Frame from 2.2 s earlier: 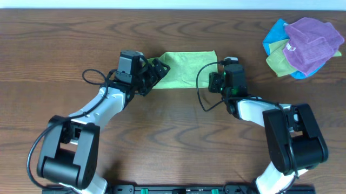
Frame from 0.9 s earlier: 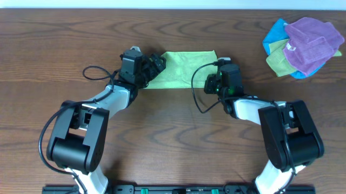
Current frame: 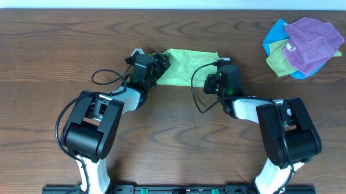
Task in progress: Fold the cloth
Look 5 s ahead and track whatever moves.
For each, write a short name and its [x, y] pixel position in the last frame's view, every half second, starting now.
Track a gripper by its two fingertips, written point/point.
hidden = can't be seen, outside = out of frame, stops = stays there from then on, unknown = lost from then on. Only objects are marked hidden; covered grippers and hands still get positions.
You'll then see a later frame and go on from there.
green cloth: [183, 68] [181, 68] [180, 68] [178, 68] [176, 73] [173, 77] stops
robot's left gripper: [153, 70]/[166, 57] [154, 65]/[166, 51] [149, 60]/[160, 44] [148, 72]/[159, 58] [143, 84]/[157, 71] [130, 83]/[145, 70] [122, 77]/[139, 64] [144, 74]/[163, 66] [146, 80]/[164, 72] stops
robot's right gripper: [209, 76]/[209, 76] [209, 77]/[209, 77] [209, 77]/[209, 77] [204, 77]/[204, 77] [204, 82]/[204, 82] [200, 87]/[201, 87] [197, 87]/[211, 86] [209, 84]/[227, 87] [210, 80]/[227, 84] [203, 83]/[219, 87] [206, 88]/[206, 88]

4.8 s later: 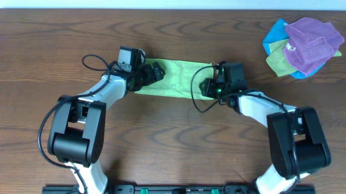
green cloth: [175, 79] [174, 78] [168, 77] [159, 75] [153, 74] [149, 74] stops
robot's left gripper: [147, 80]/[164, 73] [148, 81]/[166, 73] [142, 78]/[159, 70] [128, 76]/[145, 65] [107, 72]/[124, 60] [103, 77]/[120, 65] [103, 79]/[121, 67] stops
robot's right gripper: [201, 86]/[210, 88] [206, 86]/[206, 86] [193, 74]/[193, 74] [174, 72]/[174, 72] [167, 77]/[167, 77] [160, 71]/[160, 71] [156, 78]/[156, 78] [149, 80]/[149, 80] [150, 80]/[150, 80] [141, 79]/[152, 76] [126, 80]/[148, 71]

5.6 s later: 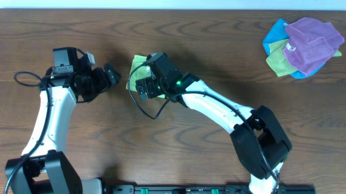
robot's left gripper: [102, 89]/[120, 76] [125, 99]/[145, 90] [135, 100]/[149, 82] [139, 95]/[149, 75] [138, 94]/[147, 77] [142, 90]/[150, 75] [145, 87]/[152, 73] [142, 84]/[147, 75] [143, 83]/[147, 77] [145, 71]/[145, 71] [145, 65]/[146, 65]
robot's right gripper: [137, 88]/[160, 82] [153, 77]/[179, 76] [171, 66]/[196, 67] [174, 65]/[200, 65] [180, 62]/[206, 63] [181, 61]/[207, 62] [184, 60]/[210, 61] stops

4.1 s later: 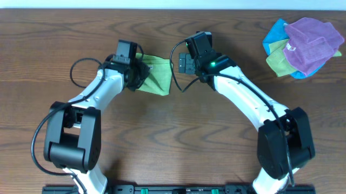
robot's left gripper: [144, 77]/[146, 74] [145, 71]/[145, 71] [146, 60]/[146, 60] [139, 67]/[140, 67] [136, 68]/[137, 67] [137, 76]/[141, 75] [122, 84]/[145, 80] [122, 76]/[147, 71] [117, 77]/[139, 66] [126, 87]/[144, 73] [125, 89]/[144, 74]
robot's right gripper: [184, 60]/[210, 61] [184, 60]/[210, 61] [184, 60]/[210, 61] [184, 60]/[210, 61] [184, 60]/[210, 61] [184, 60]/[210, 61] [183, 60]/[209, 61] [177, 67]/[188, 67] [159, 73]/[159, 73] [159, 78]/[159, 78] [159, 83]/[159, 83]

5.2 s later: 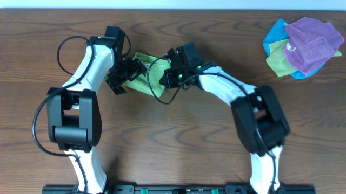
robot's left gripper: [126, 91]/[144, 76] [114, 87]/[136, 77] [96, 76]/[121, 68] [97, 76]/[121, 69] [97, 73]/[121, 66] [103, 81]/[128, 78] [125, 96]/[146, 86] [132, 98]/[144, 78] [136, 98]/[144, 77] [140, 88]/[147, 68] [143, 84]/[143, 84]
robot's right gripper: [160, 82]/[160, 82] [213, 75]/[213, 75] [270, 122]/[287, 128] [253, 130]/[282, 138] [259, 130]/[287, 140] [276, 133]/[302, 150] stops

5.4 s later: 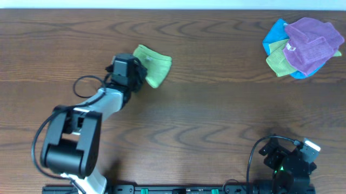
green cloth: [150, 66] [124, 52] [103, 34] [99, 29] [103, 40] stops
robot's left gripper: [142, 69]/[143, 68] [119, 47]/[119, 46] [100, 26]/[100, 26] [98, 28]/[98, 27] [99, 49]/[107, 31] [86, 54]/[94, 36] [96, 67]/[104, 48] [91, 63]/[103, 44] [94, 65]/[107, 47] [93, 67]/[101, 47] [89, 64]/[96, 44]

